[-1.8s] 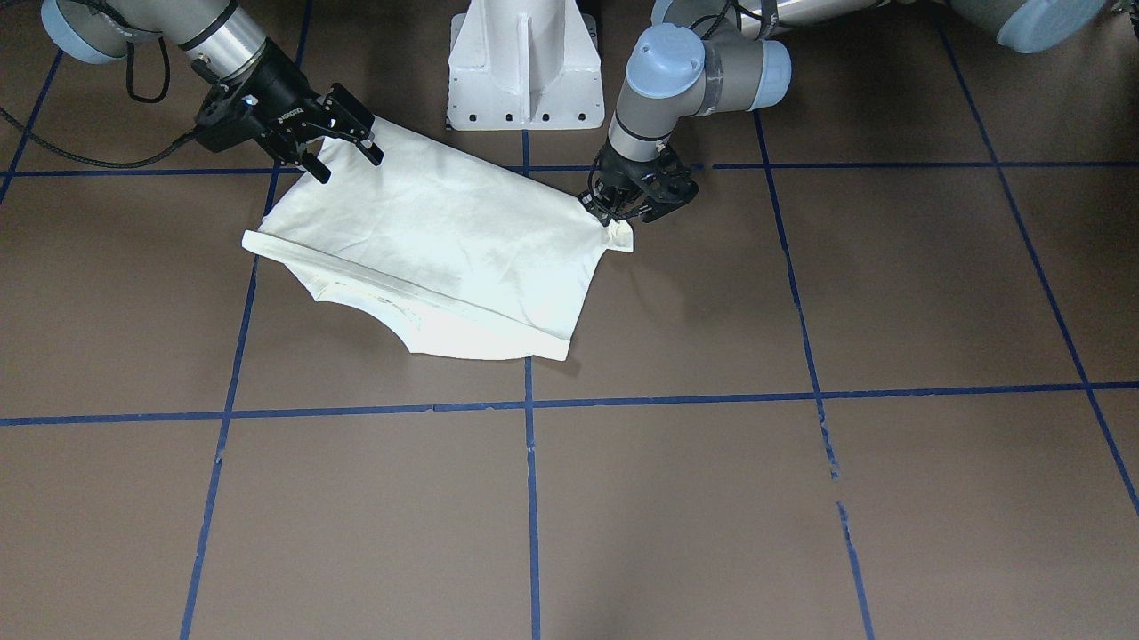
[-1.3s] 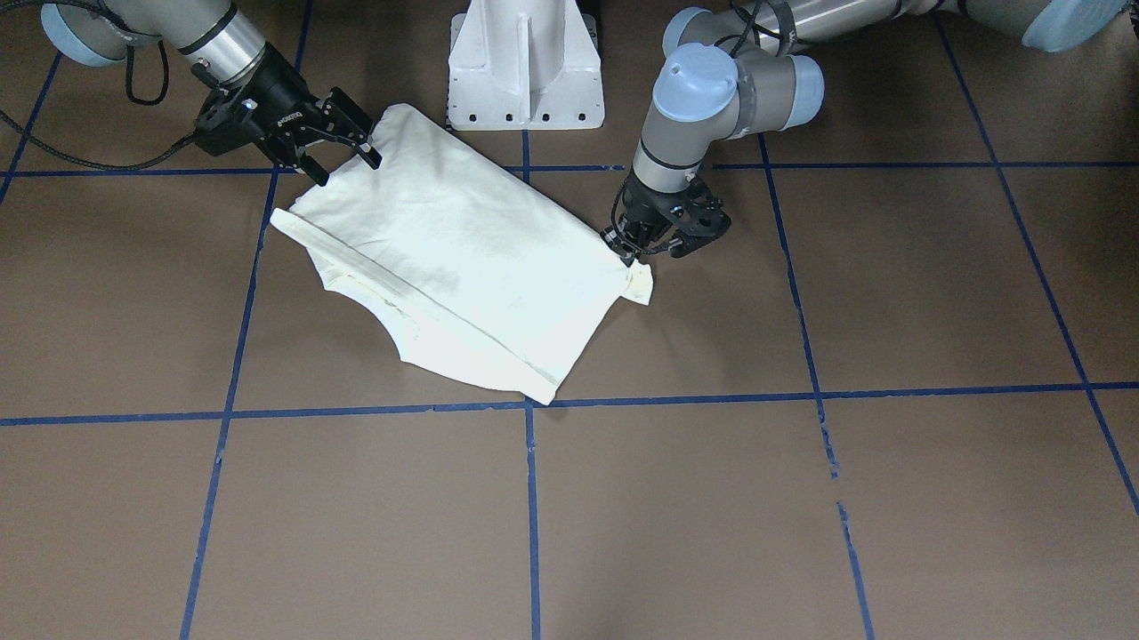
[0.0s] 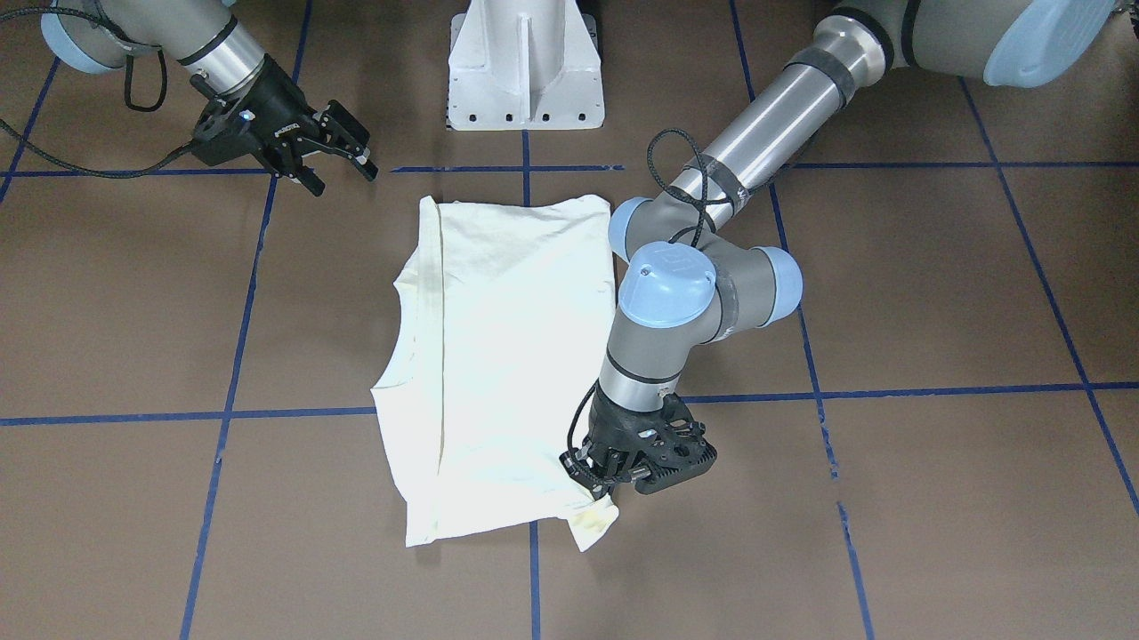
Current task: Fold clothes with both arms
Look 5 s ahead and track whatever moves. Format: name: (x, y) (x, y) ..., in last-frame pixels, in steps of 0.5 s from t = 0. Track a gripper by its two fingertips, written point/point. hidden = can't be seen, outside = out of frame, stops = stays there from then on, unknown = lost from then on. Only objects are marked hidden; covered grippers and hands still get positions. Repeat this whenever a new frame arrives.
robot's left gripper: (598, 496)/(596, 497) (652, 522)/(617, 537) (681, 454)/(615, 474) (727, 364)/(656, 372) (729, 349)/(658, 355) (728, 348)/(657, 354) (728, 349)/(658, 354) (720, 344)/(650, 348) (712, 337)/(642, 340) (712, 336)/(642, 339) (678, 274)/(621, 285)
robot's right gripper: (375, 179)/(326, 193) (377, 183)/(328, 197) (400, 209)/(344, 216) (449, 237)/(389, 238) (453, 240)/(394, 240) (448, 243)/(389, 242) (445, 243)/(387, 242) (430, 244)/(370, 244) (400, 256)/(339, 255) (403, 266)/(339, 267) (440, 242)/(374, 250)

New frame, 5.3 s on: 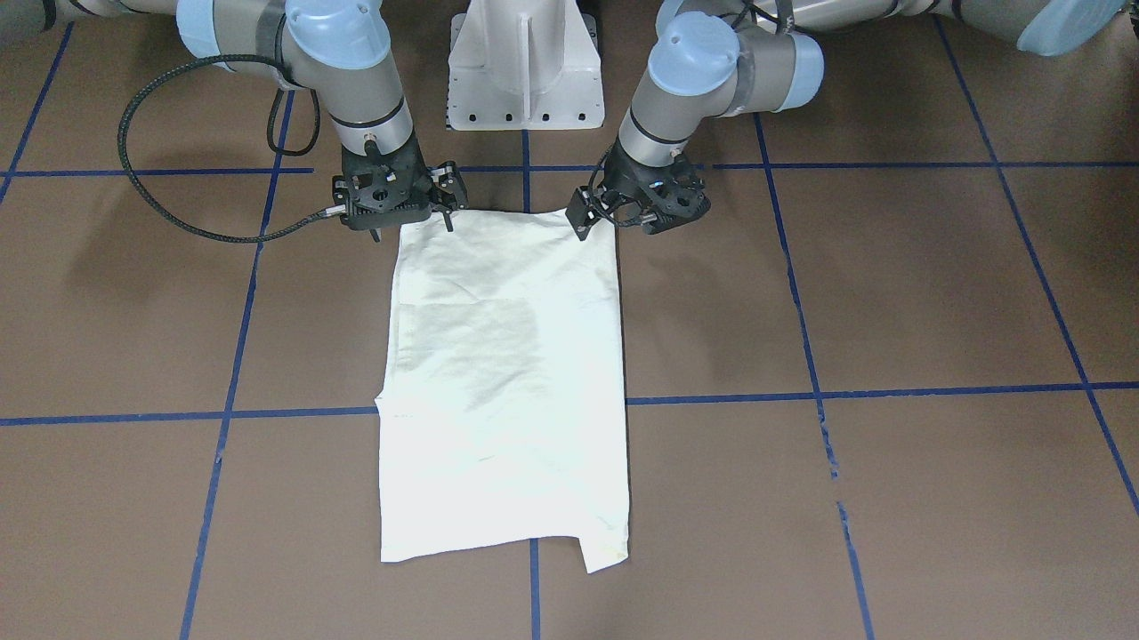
robot's left gripper: (631, 223)/(581, 238) (617, 208)/(577, 222) (624, 211)/(590, 225) (611, 209)/(593, 216) (610, 211)/(592, 217) (618, 217)/(595, 226) (616, 219)/(596, 226) (607, 224)/(605, 225) stops
robot's right gripper: (448, 228)/(382, 238) (454, 223)/(388, 235) (455, 223)/(389, 234) (453, 224)/(387, 234) (452, 224)/(386, 235) (451, 224)/(386, 235) (449, 226)/(383, 237) (446, 228)/(380, 238) (447, 228)/(381, 237) (471, 217)/(412, 210) (474, 228)/(427, 205)

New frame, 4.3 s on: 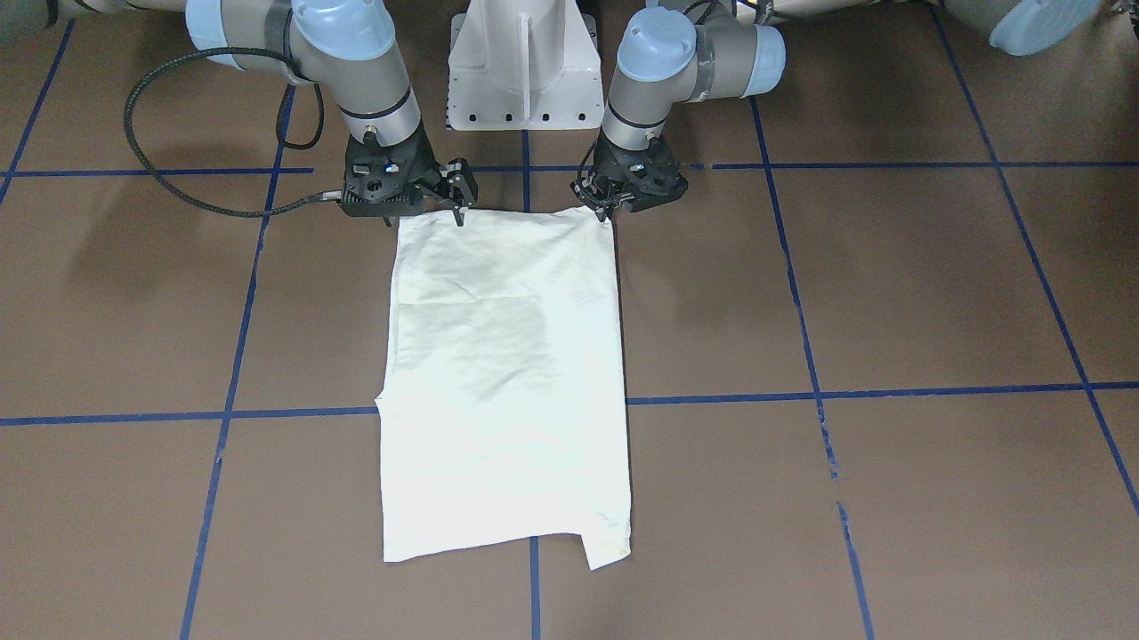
white shirt: (505, 386) (505, 386) (505, 386) (505, 386) (505, 386) (505, 386) (505, 386) (505, 386) (505, 387) (506, 374) (507, 335)
robot's left gripper: (602, 217)/(600, 218) (601, 217)/(600, 218) (602, 218)/(600, 218) (601, 219)/(599, 219) (601, 219)/(599, 220) (601, 220)/(600, 220) (602, 220)/(600, 220) (602, 220)/(600, 221) (602, 220)/(600, 220) (598, 208)/(596, 209) (602, 171)/(600, 171)
robot's right gripper: (459, 222)/(395, 223) (477, 222)/(426, 203) (465, 234)/(421, 207) (458, 237)/(415, 209) (457, 241)/(415, 213) (457, 244)/(414, 216) (457, 244)/(418, 219) (450, 237)/(439, 230) (453, 234)/(451, 233) (456, 231)/(454, 230) (455, 180)/(453, 179)

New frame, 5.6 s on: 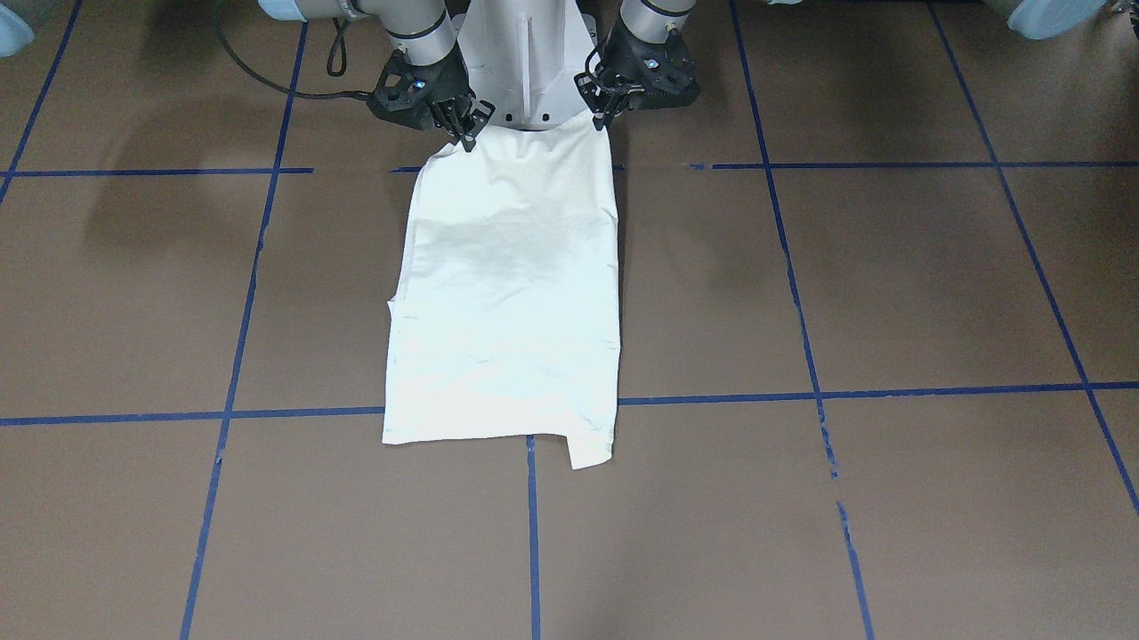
white shirt: (509, 292) (511, 304) (507, 339) (509, 364) (515, 377) (521, 391) (523, 392) (524, 393) (526, 390) (529, 383) (532, 377)
robot's left gripper: (599, 127)/(597, 127) (599, 159)/(597, 159) (598, 277)/(596, 278) (599, 346)/(596, 347) (591, 371)/(589, 372) (626, 409)/(624, 410) (676, 437)/(641, 442) (673, 414)/(613, 418) (628, 377)/(573, 378) (602, 347)/(549, 343) (603, 297)/(553, 289)
robot's right gripper: (471, 148)/(468, 148) (448, 192)/(446, 192) (426, 273)/(423, 272) (423, 364)/(421, 363) (430, 391)/(427, 389) (425, 437)/(390, 413) (416, 449)/(361, 412) (408, 436)/(351, 404) stops

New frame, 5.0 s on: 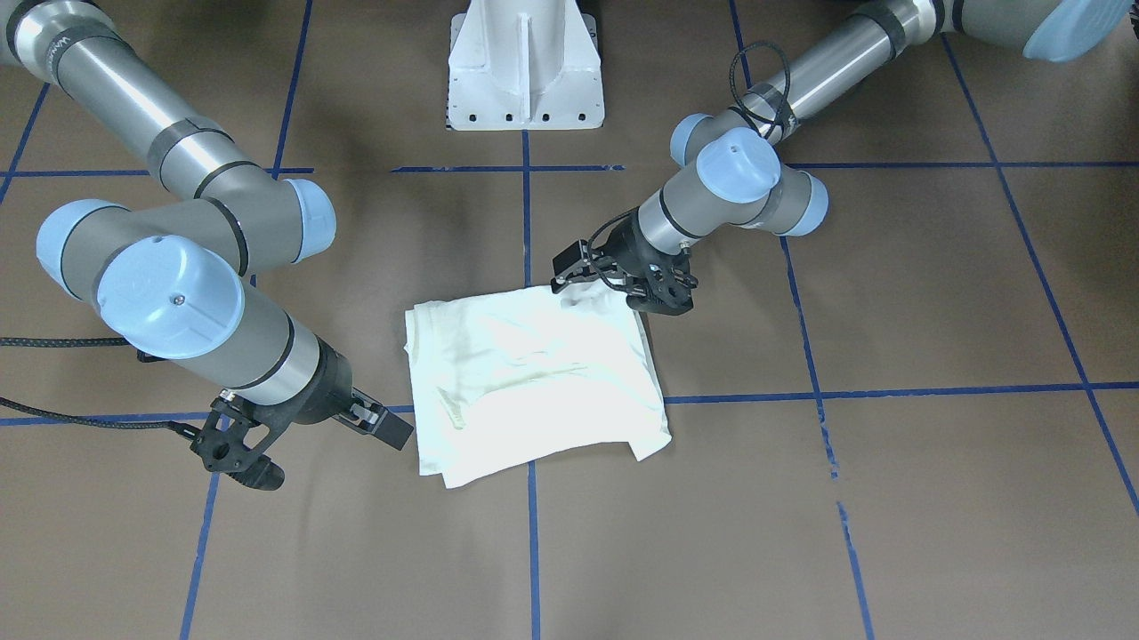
robot's left gripper: (602, 296)/(552, 288) (593, 259)/(544, 249) (648, 273)/(598, 264) (740, 316)/(688, 305) (782, 332)/(728, 320) (788, 333)/(734, 322) (790, 333)/(736, 322) (839, 357)/(782, 344) (1109, 424)/(1029, 408) outside outside
robot's right gripper: (404, 438)/(346, 406) (406, 438)/(348, 406) (425, 423)/(365, 395) (490, 370)/(429, 354) (516, 353)/(452, 352) (532, 386)/(467, 385) (532, 421)/(467, 420) (502, 453)/(430, 456) (271, 451)/(187, 468) outside outside

